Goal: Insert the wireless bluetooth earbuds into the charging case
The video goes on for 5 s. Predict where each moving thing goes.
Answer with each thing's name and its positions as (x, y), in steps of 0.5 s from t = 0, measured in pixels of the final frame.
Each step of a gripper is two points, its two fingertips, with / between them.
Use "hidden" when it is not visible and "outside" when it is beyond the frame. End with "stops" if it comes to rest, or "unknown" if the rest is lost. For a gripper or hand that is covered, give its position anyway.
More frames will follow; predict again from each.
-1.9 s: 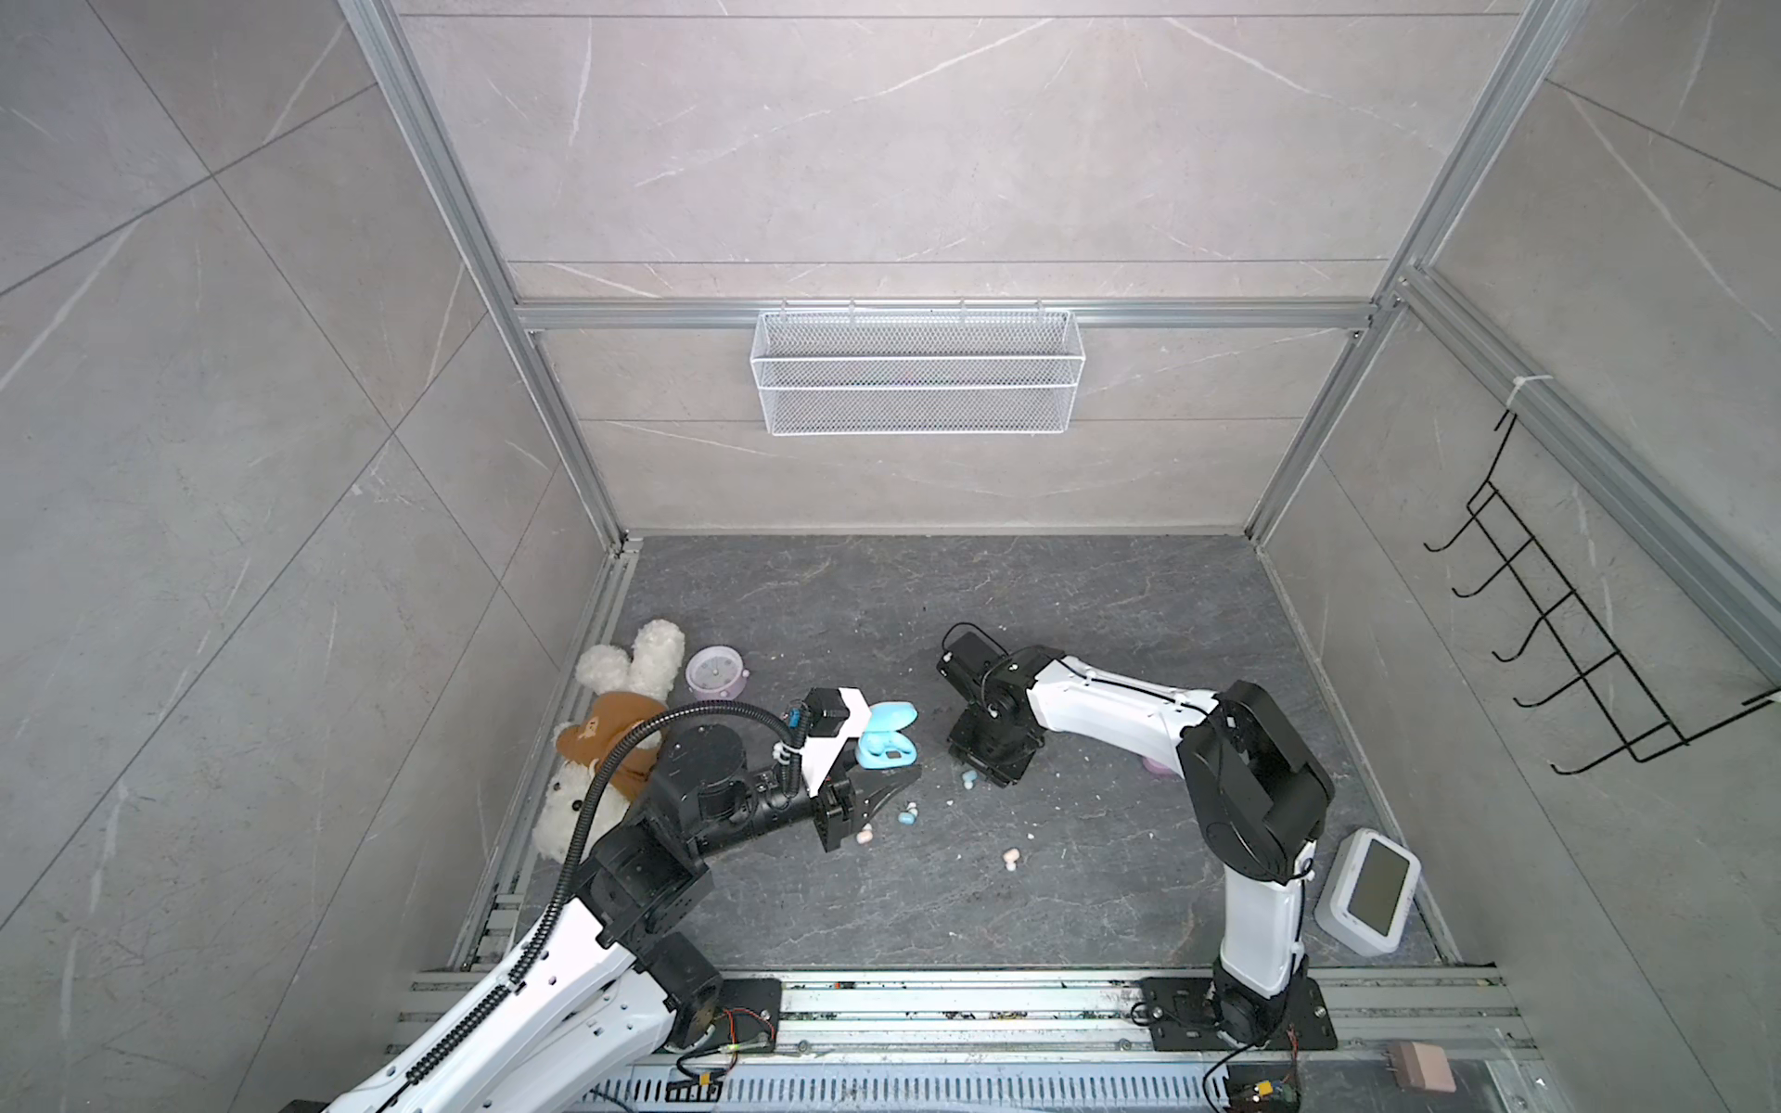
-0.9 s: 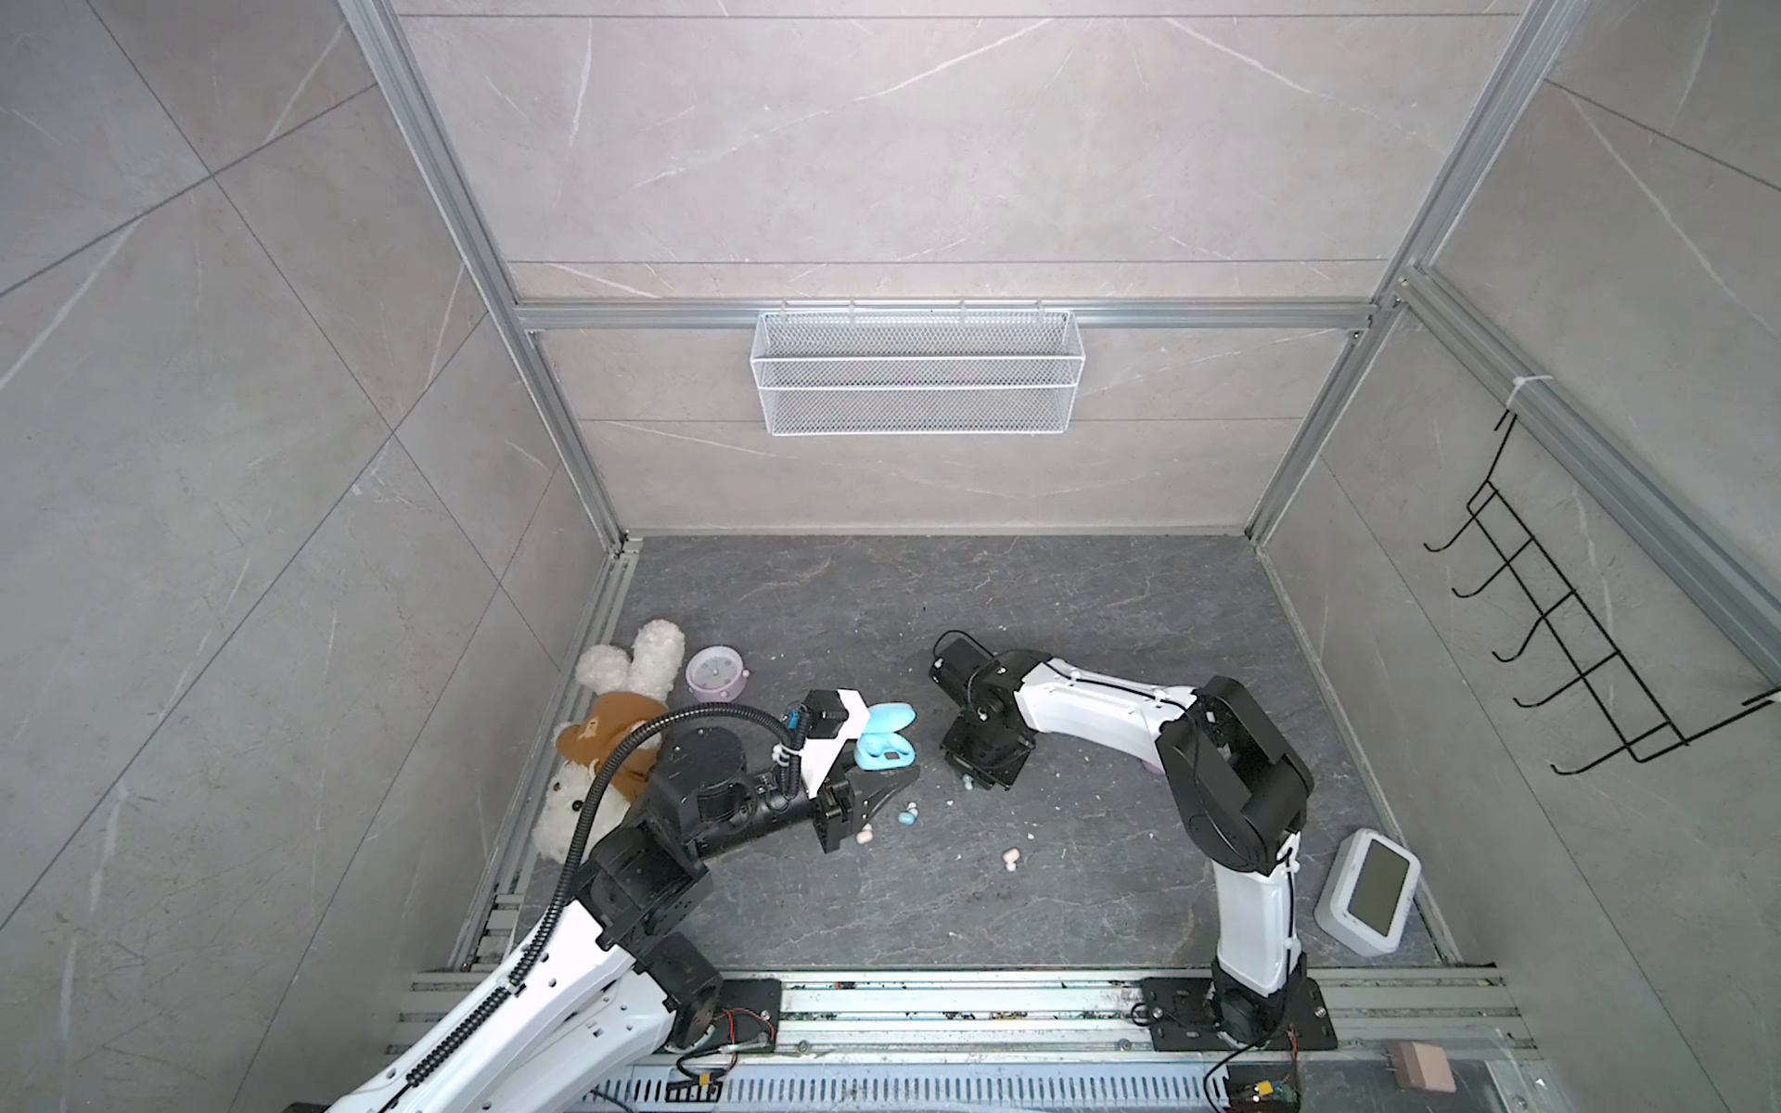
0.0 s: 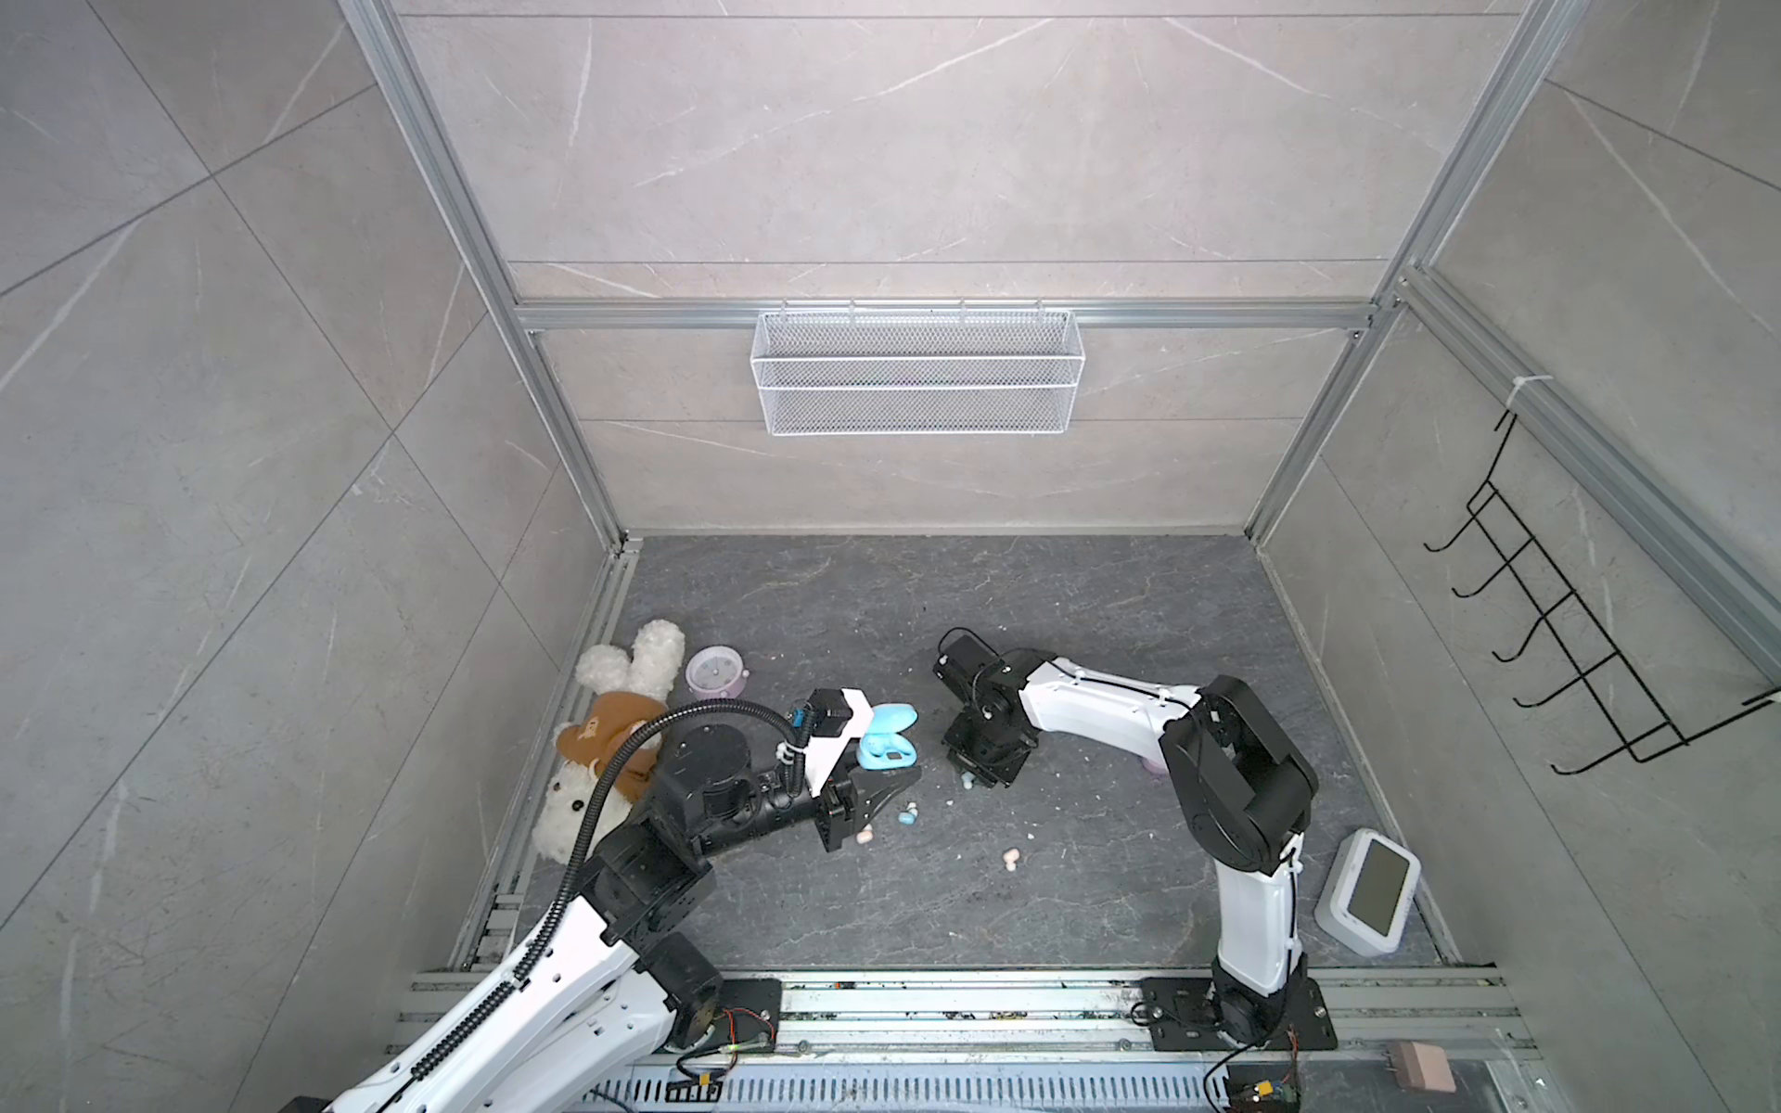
blue charging case: (888, 735) (888, 735) (893, 735) (917, 715) (957, 676) (982, 662) (1000, 657) (1019, 652) stops
blue earbud: (968, 779) (968, 779) (978, 779) (999, 753) (1040, 693) (1052, 662) (1054, 661) (1055, 660) (1040, 664) stops
robot's left gripper: (902, 740)/(919, 771) (902, 740)/(919, 771) (905, 741)/(921, 772) (929, 725)/(946, 754) (972, 686)/(987, 713) (1001, 668)/(1013, 696) (1023, 659)/(1030, 689) (1043, 662)/(1047, 694) stops
robot's right gripper: (961, 769)/(977, 781) (965, 771)/(976, 778) (972, 771)/(982, 778) (996, 747)/(1005, 754) (1036, 677)/(1044, 685) (1060, 619)/(1067, 625) (1055, 633)/(1061, 636) (1047, 642)/(1051, 643) (1040, 647)/(1045, 649) stops

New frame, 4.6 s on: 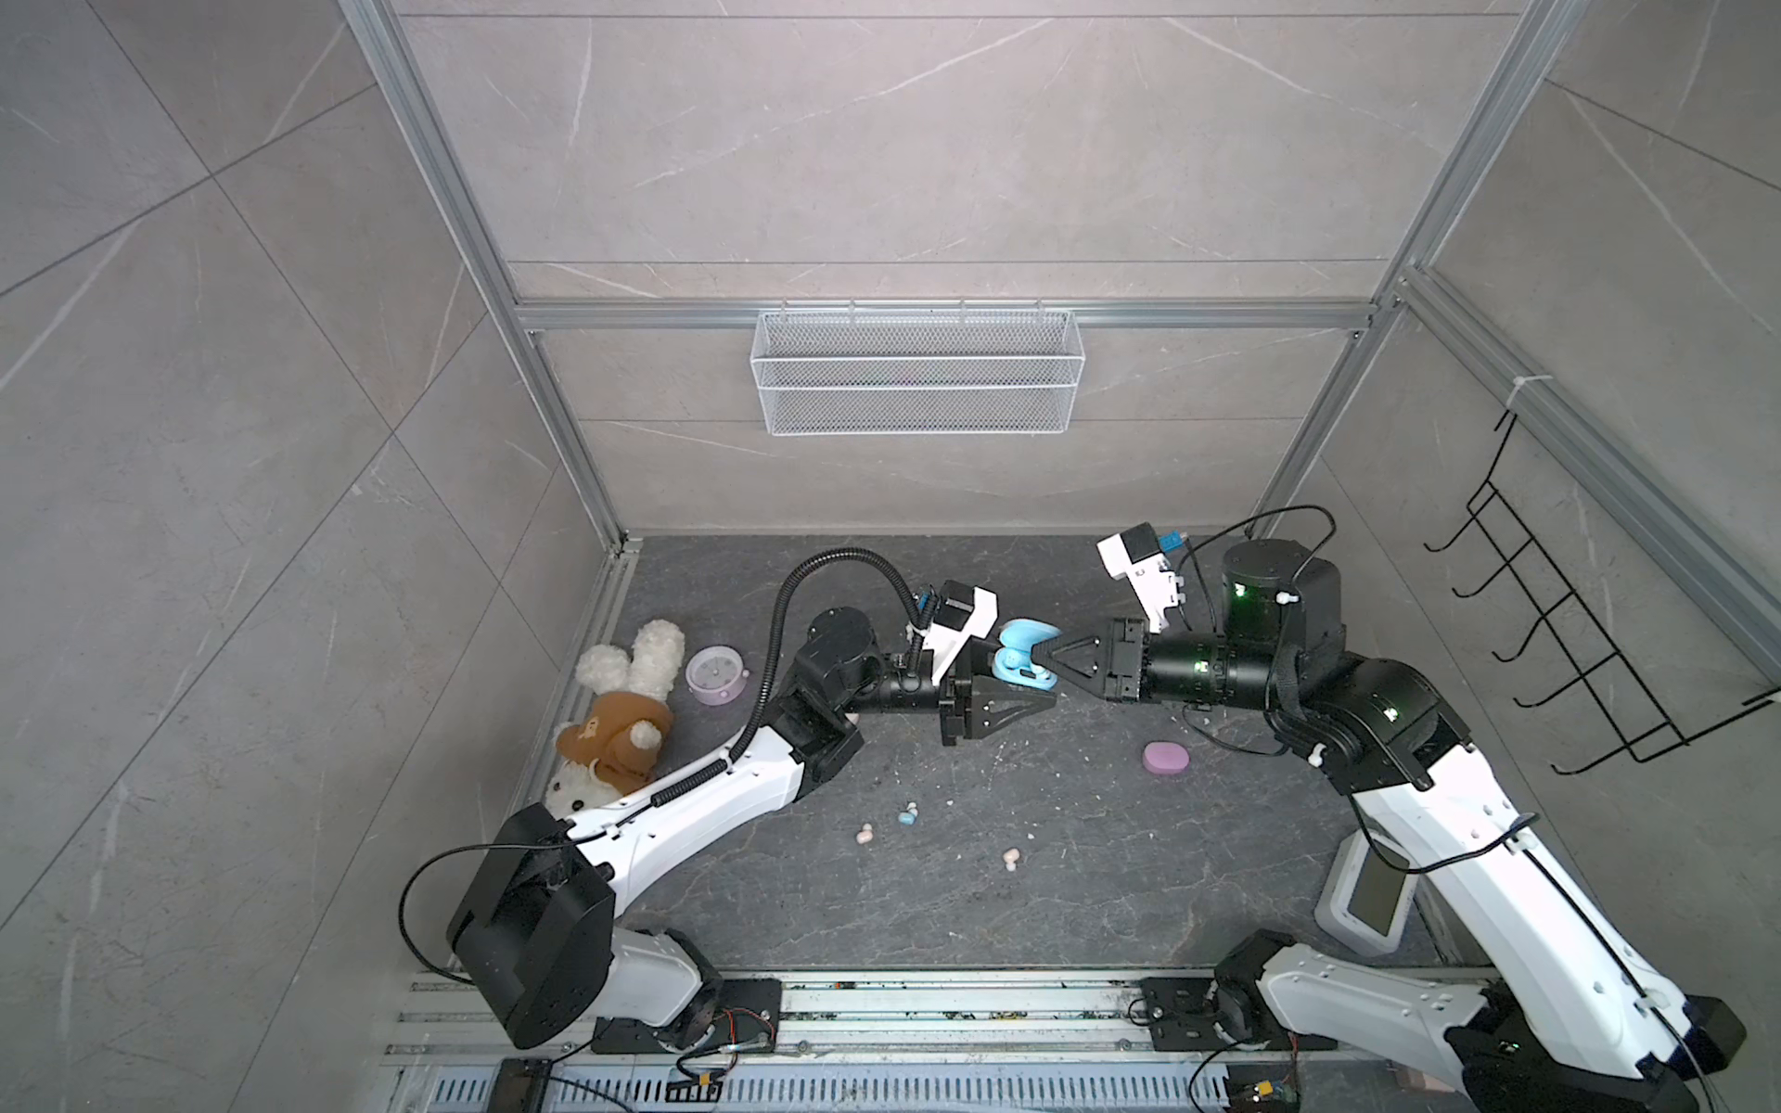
blue charging case: (1024, 654) (1024, 651) (1024, 649) (1022, 648) (1021, 651) (963, 660) (909, 675) (877, 712) stops
blue earbud: (1030, 665) (1030, 665) (1025, 665) hidden hidden hidden (920, 691) (888, 726) stops
robot's left gripper: (1050, 667)/(1053, 700) (1050, 665)/(1053, 699) (1050, 664)/(1053, 698) (1051, 666)/(1053, 700) (1048, 666)/(1051, 700) (1007, 664)/(1013, 695) (930, 684)/(941, 716) (900, 716)/(913, 749) stops
robot's right gripper: (1031, 654)/(1037, 655) (1032, 655)/(1039, 657) (1028, 651)/(1040, 653) (1011, 655)/(1034, 656) (1019, 654)/(1053, 654) (1031, 669)/(1062, 669) (979, 757)/(1021, 767) (904, 785)/(943, 784) (889, 795)/(922, 787) (884, 810)/(915, 800) (883, 820)/(914, 809)

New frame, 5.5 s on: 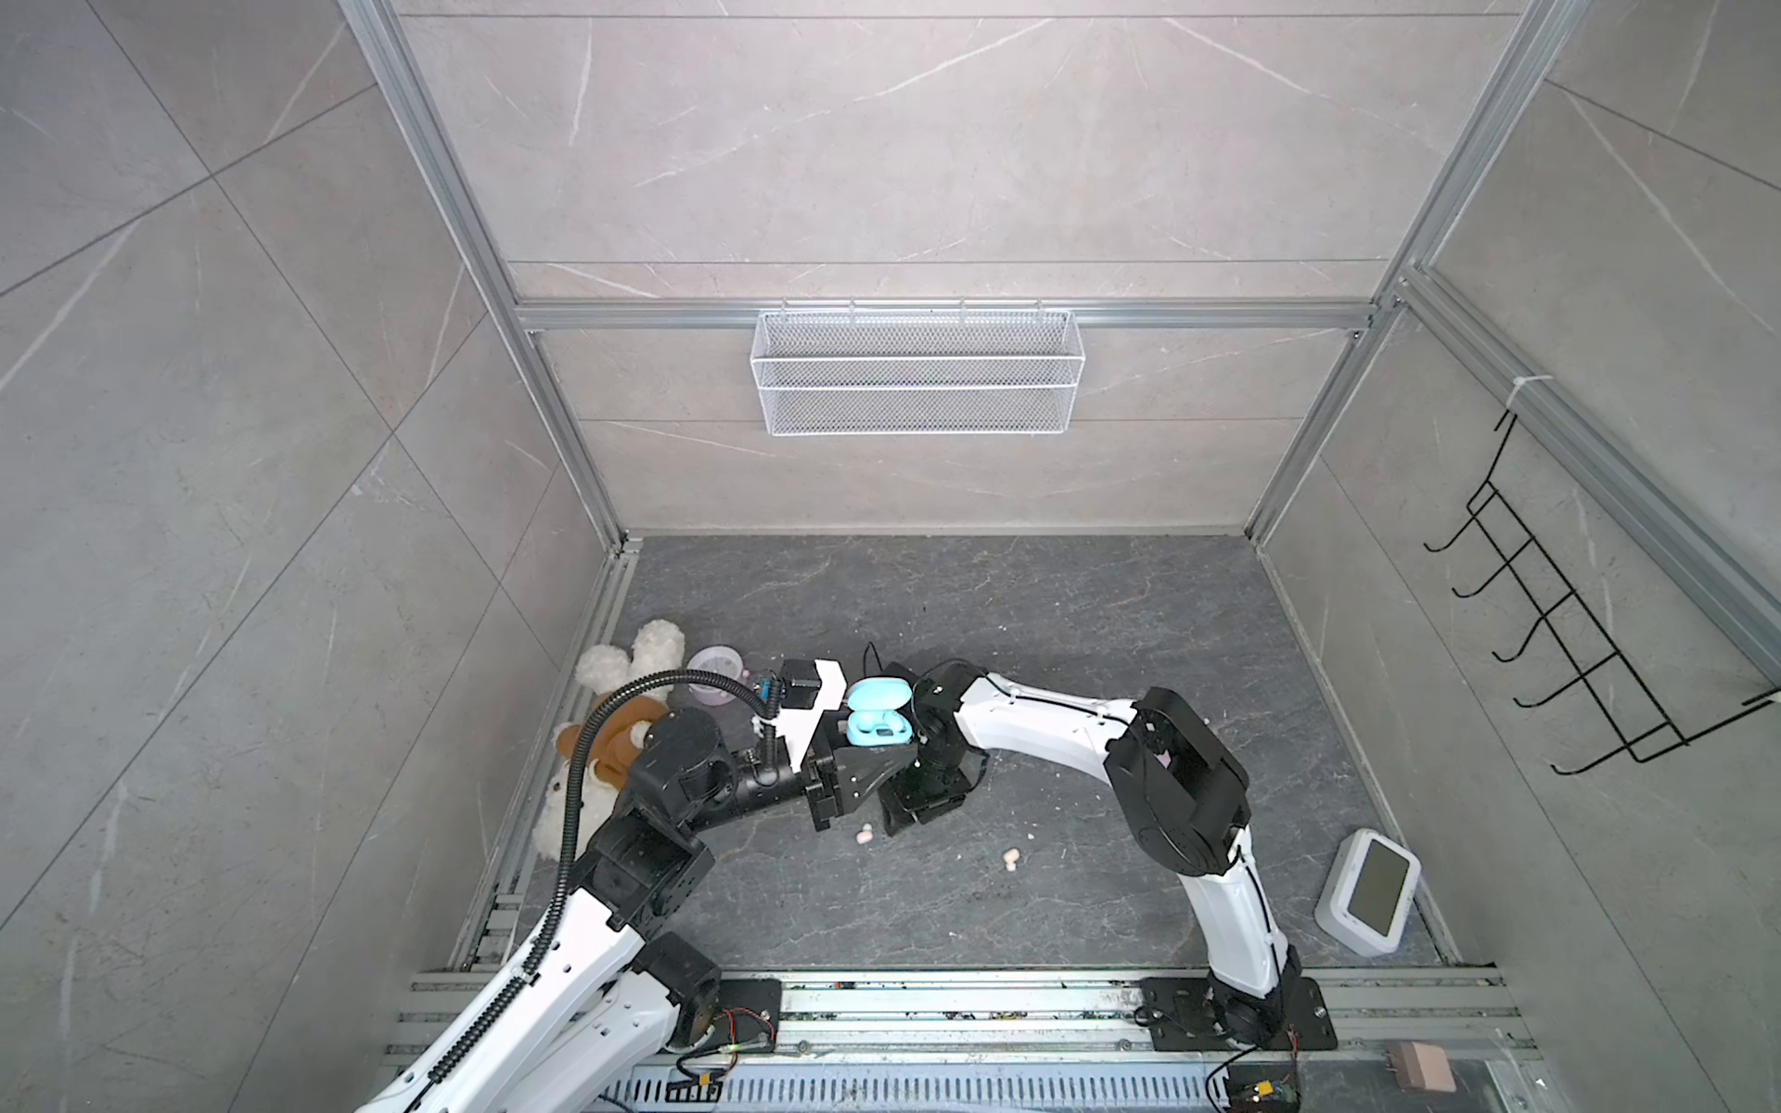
blue charging case: (879, 712) (877, 715) (858, 725) (851, 729) (851, 729) (851, 729) (857, 721) (879, 699) (924, 668) (978, 657) (1015, 650)
blue earbud: (890, 726) (888, 729) (869, 738) (863, 743) (863, 743) (863, 743) (868, 735) (890, 713) (935, 685) (989, 674) (1027, 666)
blue earbud: hidden (907, 815) (907, 815) (907, 815) (907, 815) hidden hidden hidden hidden (1057, 663) (1046, 649)
robot's left gripper: (901, 718)/(914, 750) (898, 721)/(912, 753) (882, 729)/(896, 763) (877, 730)/(891, 764) (877, 731)/(891, 764) (878, 730)/(892, 764) (881, 728)/(895, 761) (901, 706)/(915, 737) (947, 680)/(959, 710) (999, 668)/(1008, 698) (1040, 656)/(1047, 690)
robot's right gripper: (889, 832)/(920, 821) (890, 815)/(917, 802) (888, 818)/(908, 804) (887, 819)/(904, 805) (892, 821)/(905, 810) (899, 823)/(909, 814) (903, 821)/(911, 815) (960, 779)/(970, 776) (1022, 703)/(1032, 704) (1052, 651)/(1061, 654) (1044, 625)/(1050, 629)

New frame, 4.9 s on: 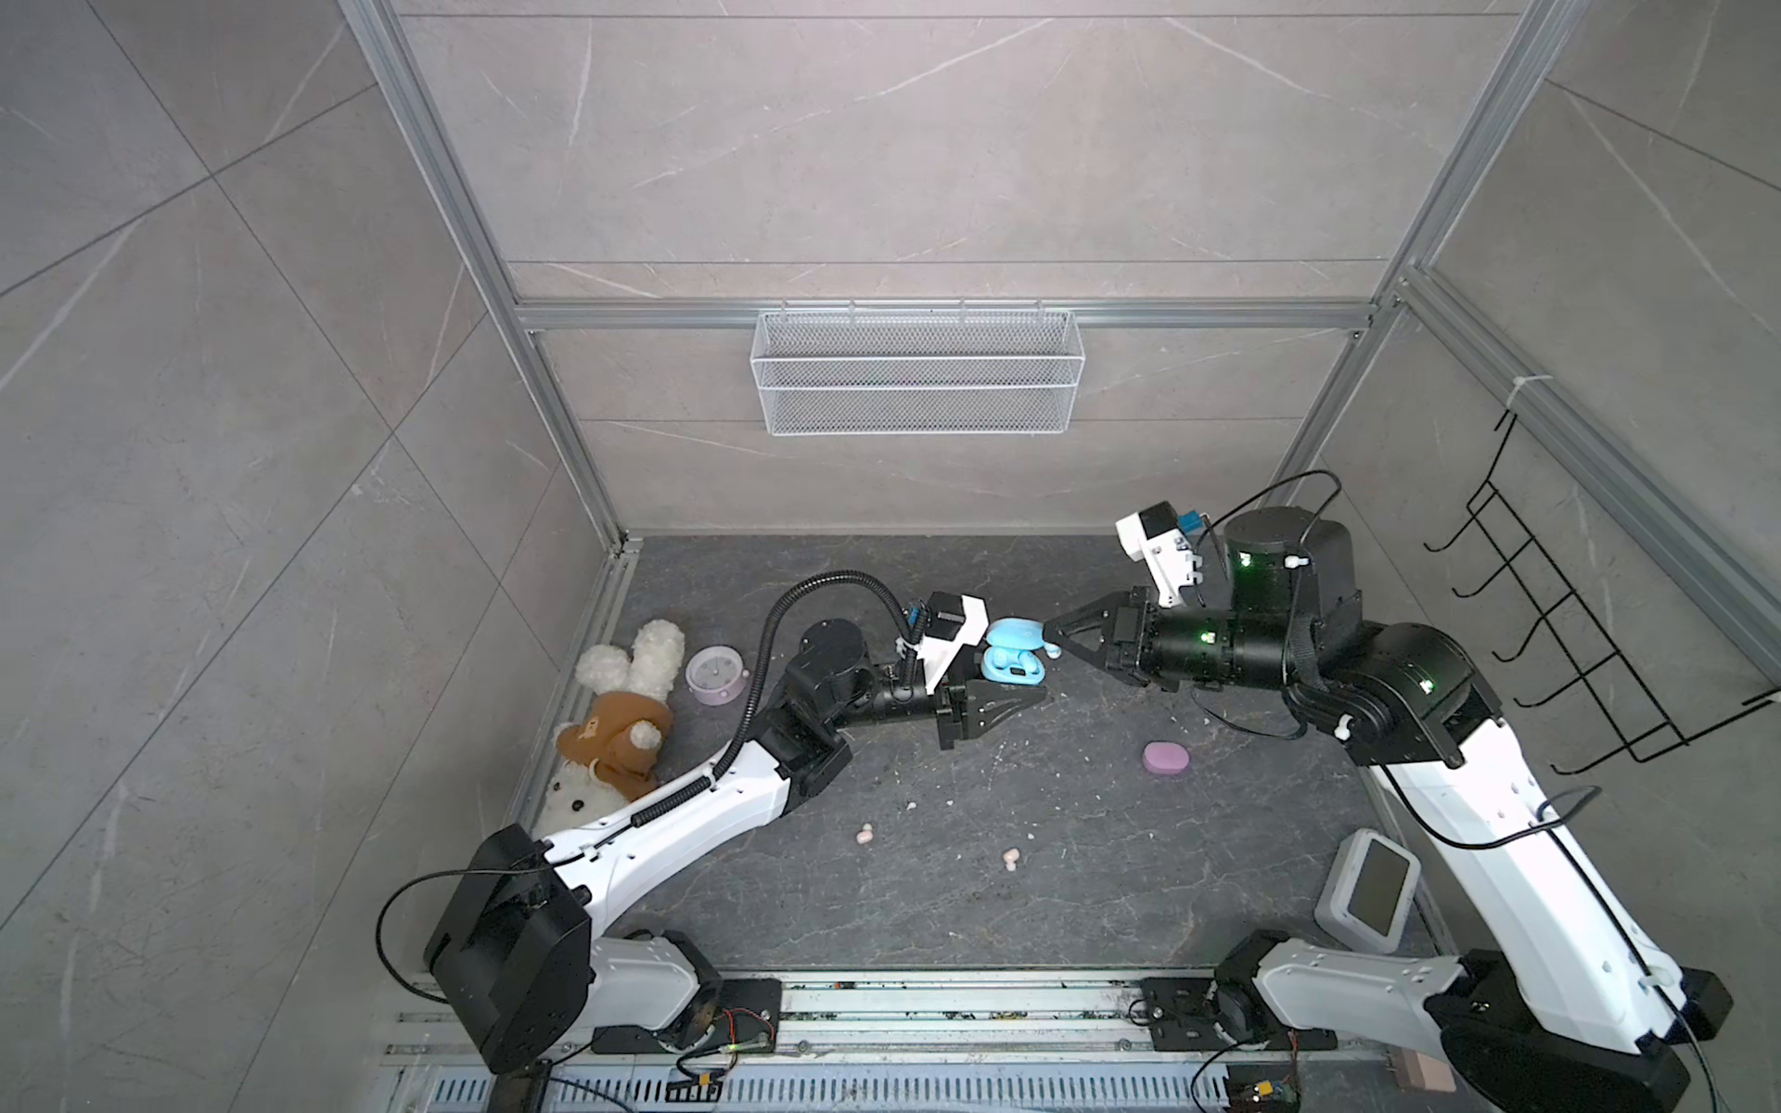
blue charging case: (1013, 651) (1022, 648) (1028, 645) (1032, 643) (1032, 643) (1032, 643) (1032, 645) (1030, 646) (1026, 661) (1022, 678) (1019, 687)
blue earbud: (1049, 651) (1035, 644) (1013, 652) (1016, 657) (1016, 657) (1016, 657) (1016, 659) (1016, 659) hidden hidden hidden
robot's right gripper: (1044, 631)/(1051, 635) (1033, 626)/(1039, 631) (1015, 632)/(1020, 637) (1008, 633)/(1014, 637) (1009, 635)/(1015, 638) (1009, 641)/(1017, 645) (1012, 639)/(1026, 646) (1027, 636)/(1047, 644) (1028, 607)/(1054, 614) (1012, 638)/(1038, 642) (1015, 677)/(1055, 679)

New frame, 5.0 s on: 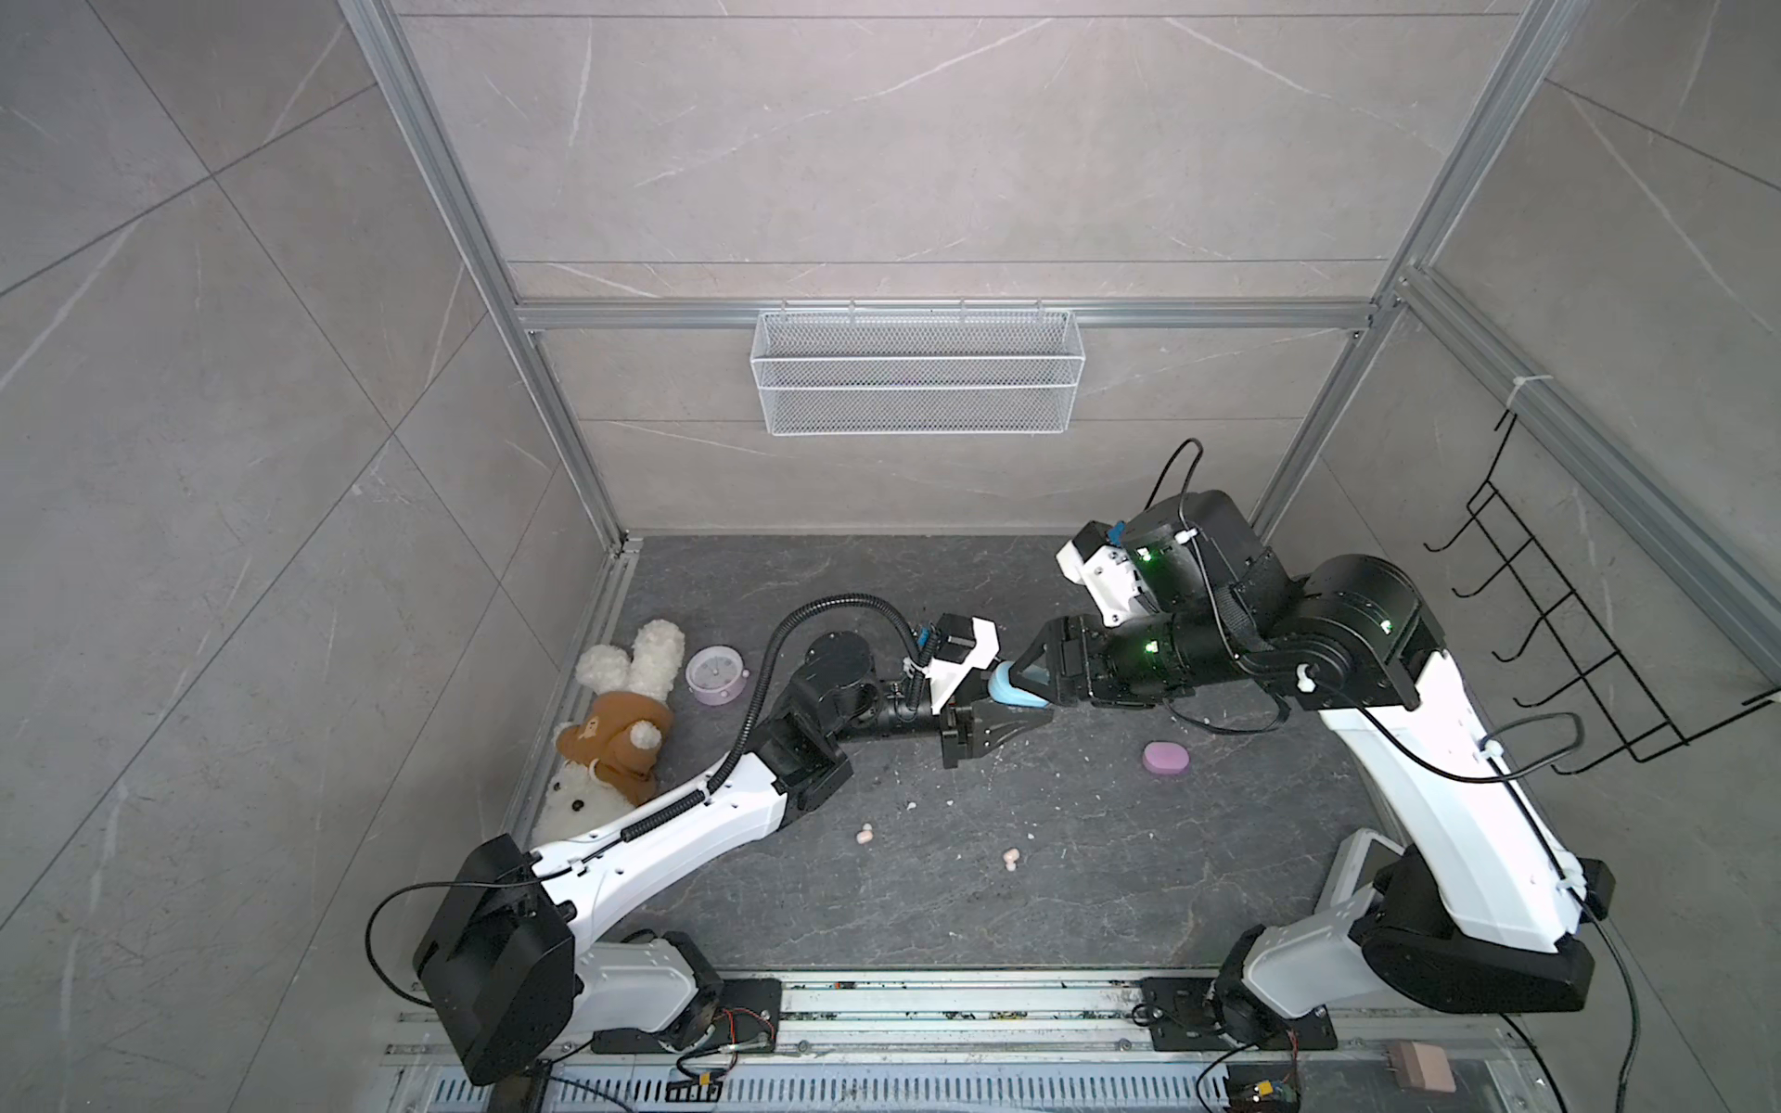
blue charging case: (1019, 687) hidden hidden hidden (1051, 703) (1074, 729) (1096, 754) stops
robot's left gripper: (1042, 679)/(1050, 714) (1036, 692)/(1044, 727) (1036, 693)/(1044, 729) (1035, 696)/(1042, 732) (997, 677)/(1027, 753) (904, 715)/(955, 775) (851, 707)/(911, 747) (832, 710)/(892, 740) (816, 715)/(877, 741) (787, 734)/(850, 746) (750, 746)/(814, 732)
robot's right gripper: (1013, 677)/(1058, 680) (986, 699)/(1047, 713) (987, 693)/(1036, 706) (988, 696)/(1034, 708) (1036, 689)/(1080, 706) (1068, 715)/(1111, 728) (1071, 746)/(1112, 757) (1072, 756)/(1113, 767) (1069, 756)/(1129, 770) (950, 711)/(1012, 711) (837, 707)/(896, 697)

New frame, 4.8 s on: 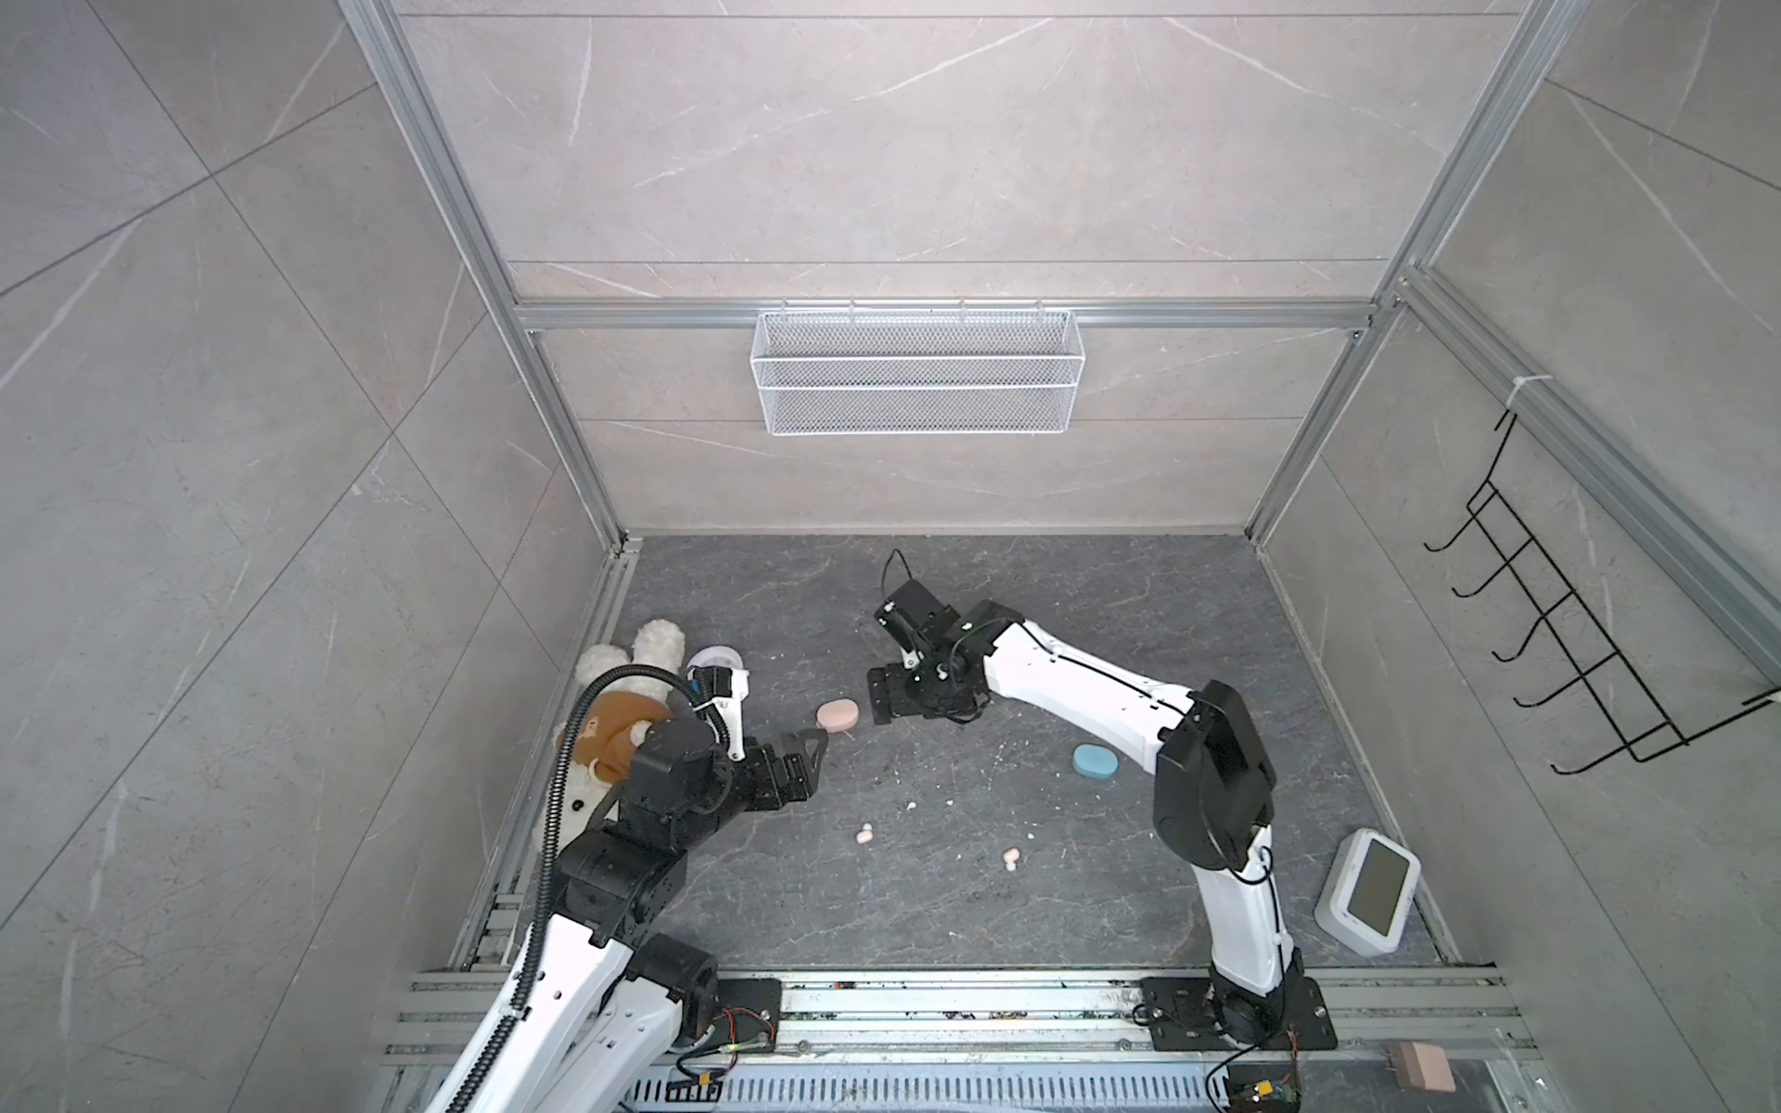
robot's left gripper: (760, 741)/(826, 736) (751, 754)/(814, 737) (754, 755)/(817, 738) (756, 756)/(818, 739) (757, 756)/(818, 739) (755, 756)/(817, 739) (766, 752)/(828, 741) (774, 734)/(835, 733) (852, 730)/(905, 768) (940, 741)/(974, 814) (988, 731)/(1006, 813)
robot's right gripper: (875, 711)/(935, 704) (803, 696)/(860, 681) (824, 733)/(879, 713) (816, 724)/(869, 705) (813, 723)/(859, 707) (818, 724)/(855, 710) (831, 718)/(868, 703) (872, 698)/(912, 682) (952, 721)/(1000, 709) (989, 752)/(1037, 750) (982, 758)/(1028, 759)

